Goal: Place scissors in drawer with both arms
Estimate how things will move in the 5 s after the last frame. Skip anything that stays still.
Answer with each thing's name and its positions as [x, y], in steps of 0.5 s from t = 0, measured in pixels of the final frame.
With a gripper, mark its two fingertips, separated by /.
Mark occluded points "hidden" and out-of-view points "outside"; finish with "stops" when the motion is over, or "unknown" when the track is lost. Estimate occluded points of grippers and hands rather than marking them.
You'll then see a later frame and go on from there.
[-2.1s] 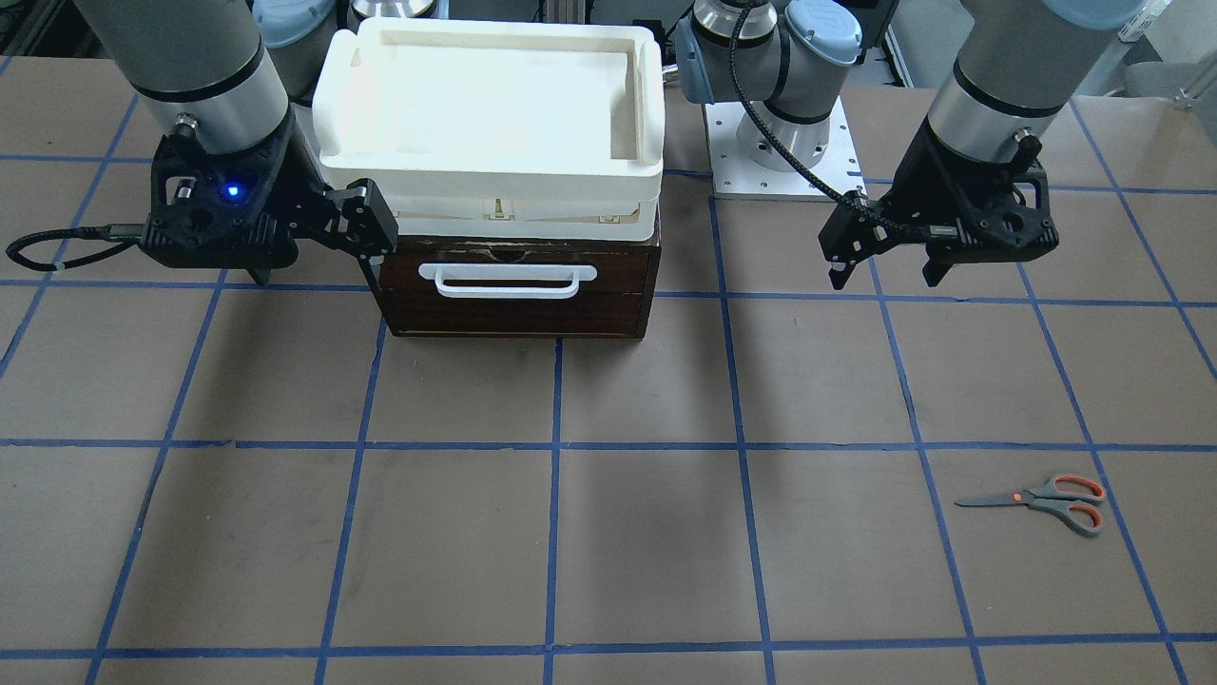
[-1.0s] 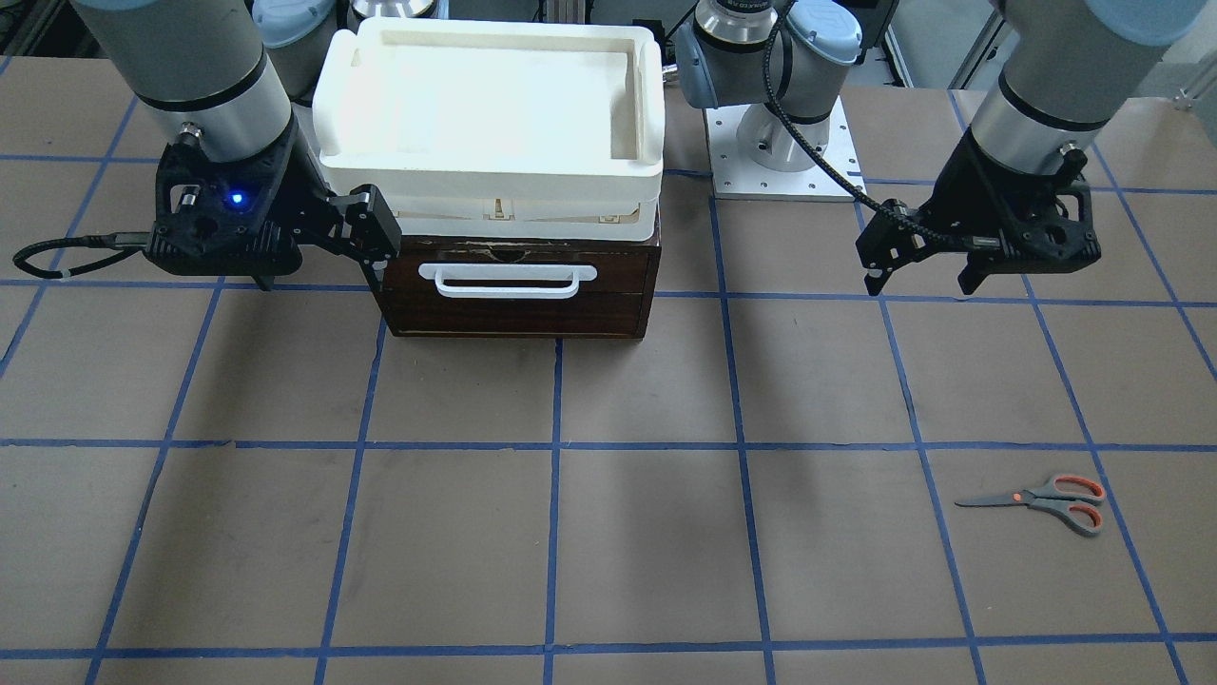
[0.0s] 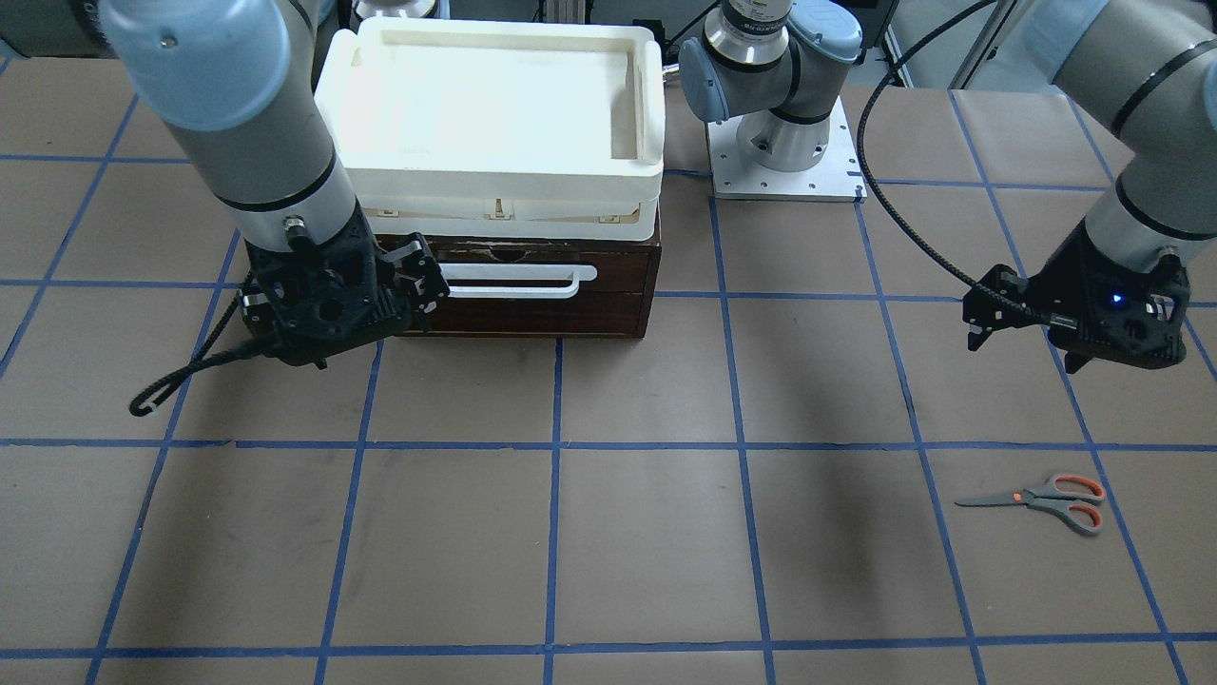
orange and grey scissors: [1048, 502] [1048, 502] [1048, 502] [1048, 502] [1048, 502] [1048, 502] [1048, 502] [1049, 505] [1051, 508] [1034, 502] [1015, 495]
robot's left gripper: [1057, 367]/[968, 347] [1083, 412]/[1006, 368] [1086, 457]/[1029, 397] [1075, 503]/[1037, 436] [1063, 526]/[1033, 459] [1048, 532]/[1025, 469] [1043, 533]/[1023, 472] [1040, 529]/[1025, 484] [1040, 520]/[1034, 498] [1020, 522]/[1013, 498] [999, 508]/[993, 483]
robot's right gripper: [416, 326]/[320, 356] [451, 325]/[373, 381] [450, 327]/[393, 397] [452, 321]/[407, 396] [454, 321]/[417, 399] [467, 309]/[449, 388] [491, 296]/[489, 373] [495, 286]/[495, 361] stops

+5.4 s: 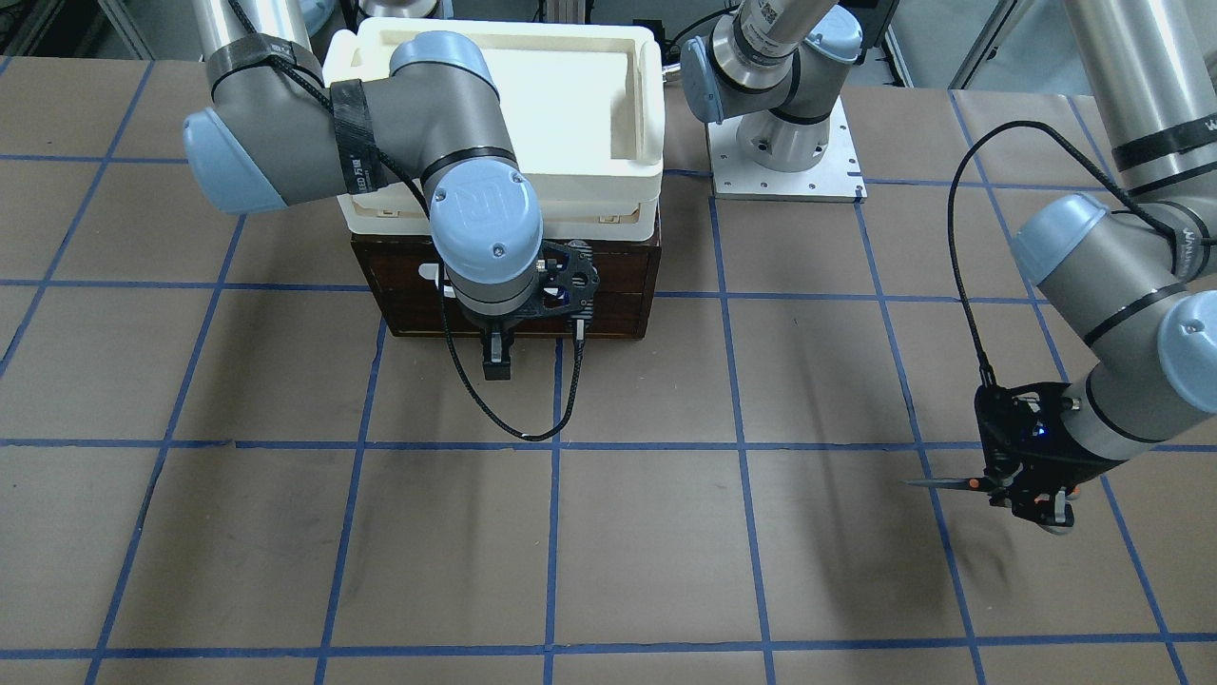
wooden drawer with white handle: [515, 285] [515, 285] [515, 285] [515, 285] [515, 287] [515, 290] [515, 295] [515, 300] [515, 308] [515, 318] [515, 326]
robot's right gripper: [498, 283]/[497, 355] [498, 289]/[497, 361] [499, 294]/[498, 365] [499, 294]/[498, 365] [501, 304]/[500, 374] [507, 324]/[506, 394] [511, 337]/[510, 407] [511, 345]/[511, 416] [507, 360]/[506, 432] [509, 391]/[507, 465] [513, 409]/[510, 484]

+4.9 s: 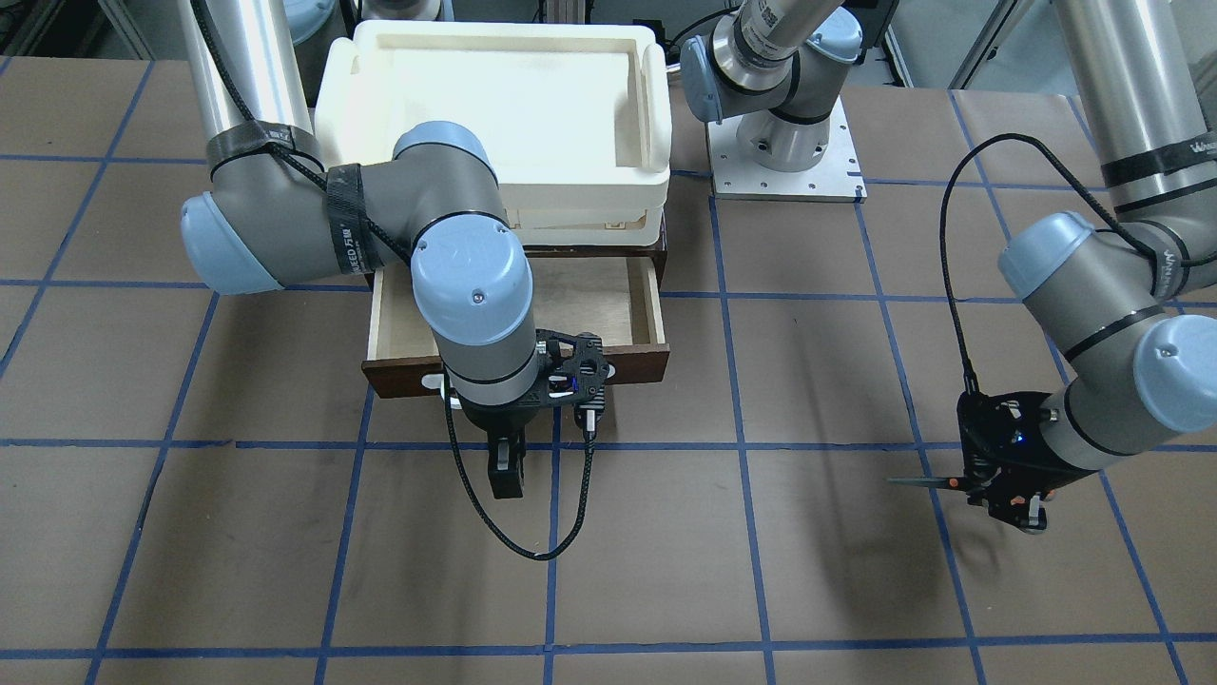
orange and grey scissors: [977, 487] [976, 487] [976, 487] [976, 487] [975, 488] [974, 489] [968, 492] [952, 497] [865, 472] [752, 423] [654, 377]
robot's left gripper: [969, 501]/[966, 476] [968, 502]/[964, 477] [968, 502]/[964, 478] [967, 503]/[963, 478] [965, 504]/[961, 479] [965, 505]/[962, 480] [967, 505]/[964, 481] [934, 506]/[932, 481] [845, 484]/[843, 457] [739, 438]/[738, 412] [625, 384]/[626, 360]
robot's right gripper: [513, 406]/[510, 481] [510, 417]/[506, 493] [509, 420]/[504, 497] [510, 423]/[505, 499] [513, 420]/[506, 497] [516, 412]/[507, 490] [493, 381]/[480, 463] [433, 305]/[396, 388] [412, 229]/[333, 296] [378, 229]/[276, 278] [353, 225]/[242, 255]

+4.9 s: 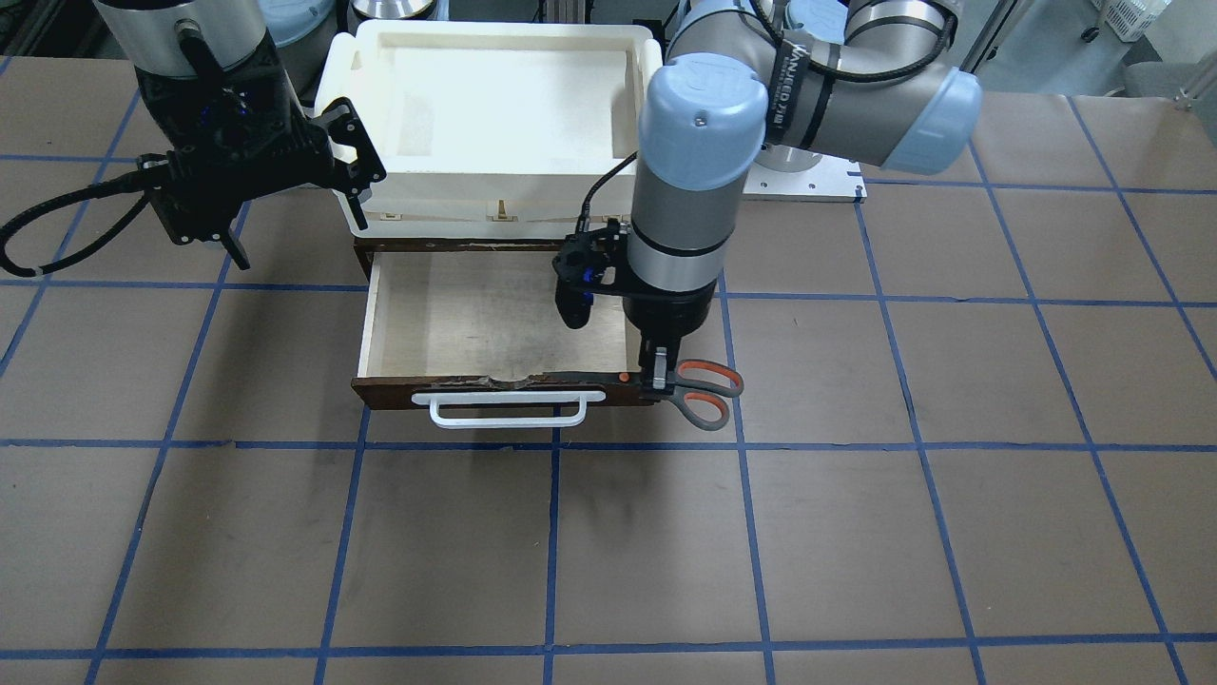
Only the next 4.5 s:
orange and grey scissors: [667, 386] [618, 350] [584, 328] [580, 336] [575, 343] stops
robot's left gripper: [652, 398]/[653, 374] [579, 351]/[582, 328] [568, 329]/[571, 306] [569, 326]/[571, 304] [567, 331]/[571, 292] [574, 334]/[573, 291] [652, 350]/[617, 309] [796, 371]/[707, 335] [892, 376]/[801, 369] [898, 366]/[811, 371]
robot's right gripper: [358, 225]/[249, 261] [336, 221]/[220, 240] [323, 221]/[204, 234] [324, 222]/[206, 233] [319, 225]/[201, 233] [318, 228]/[202, 231] [316, 232]/[201, 235] [306, 239]/[191, 240] stops

